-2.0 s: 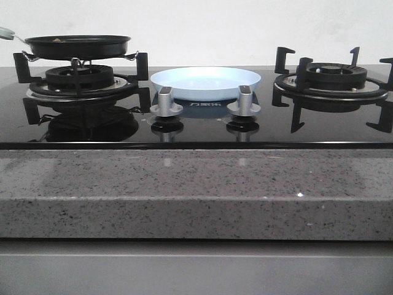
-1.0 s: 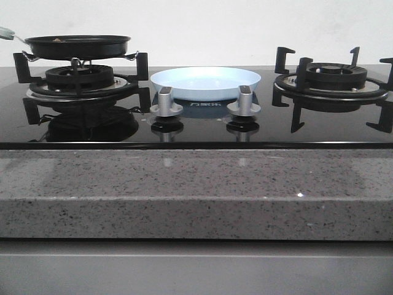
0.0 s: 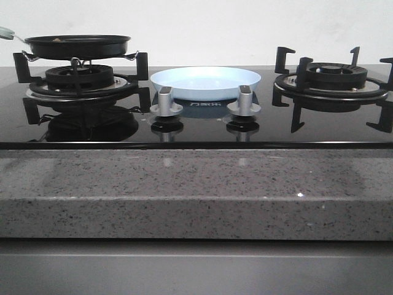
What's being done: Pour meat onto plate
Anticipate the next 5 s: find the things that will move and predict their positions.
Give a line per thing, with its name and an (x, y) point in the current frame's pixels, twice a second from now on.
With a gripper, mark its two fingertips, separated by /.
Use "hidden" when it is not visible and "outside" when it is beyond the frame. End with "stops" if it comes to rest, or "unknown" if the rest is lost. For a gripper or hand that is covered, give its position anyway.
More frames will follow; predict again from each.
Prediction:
light blue plate: (206, 83) (206, 83) (206, 83) (206, 83) (206, 83) (206, 83) (206, 83) (206, 83) (206, 87) (212, 40) (200, 30)
robot's right gripper: outside outside outside outside outside (270, 38)/(296, 42) (247, 57)/(267, 62) (242, 77)/(261, 81) (247, 80)/(249, 80) (256, 27)/(257, 28) (260, 19)/(261, 20)

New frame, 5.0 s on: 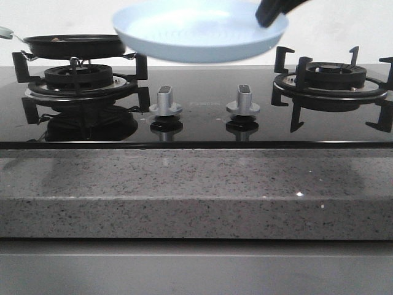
light blue plate: (200, 29) (207, 70) (209, 86) stops
black frying pan: (77, 47) (77, 47) (77, 47) (77, 47) (77, 47) (77, 47) (77, 47) (79, 46) (80, 34) (84, 18) (121, 11)
brown meat slices: (72, 44) (72, 44) (72, 44) (72, 44) (72, 44) (72, 44) (72, 44) (73, 43) (74, 32) (77, 16) (115, 20)
robot's right gripper: (260, 17)/(262, 18) (265, 67)/(267, 67) stops

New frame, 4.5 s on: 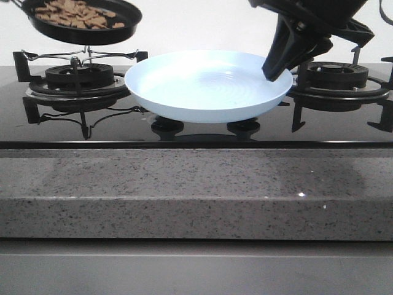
black frying pan: (82, 18) (120, 11) (157, 4) (180, 0) (182, 0) (143, 5) (110, 16) (96, 27) (83, 38) (79, 43) (77, 46)
brown meat slices: (75, 15) (114, 19) (153, 23) (178, 57) (182, 88) stops

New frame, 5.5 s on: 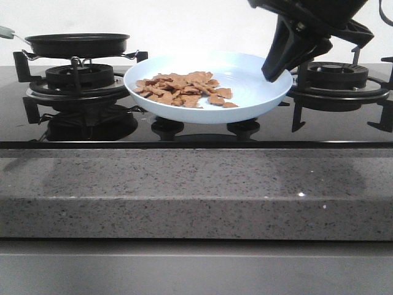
light blue plate: (208, 87) (208, 87) (208, 81) (205, 50) (208, 56) (211, 83) (210, 87) stops
brown meat slices: (182, 90) (182, 90) (182, 84) (181, 52) (188, 57) (193, 83) (195, 87) stops
robot's right gripper: (264, 68)/(266, 69) (264, 68)/(266, 69) (264, 68)/(266, 69) (261, 43)/(263, 43) (257, 47)/(258, 47) (251, 73)/(254, 74) (252, 21)/(270, 27) outside outside outside outside

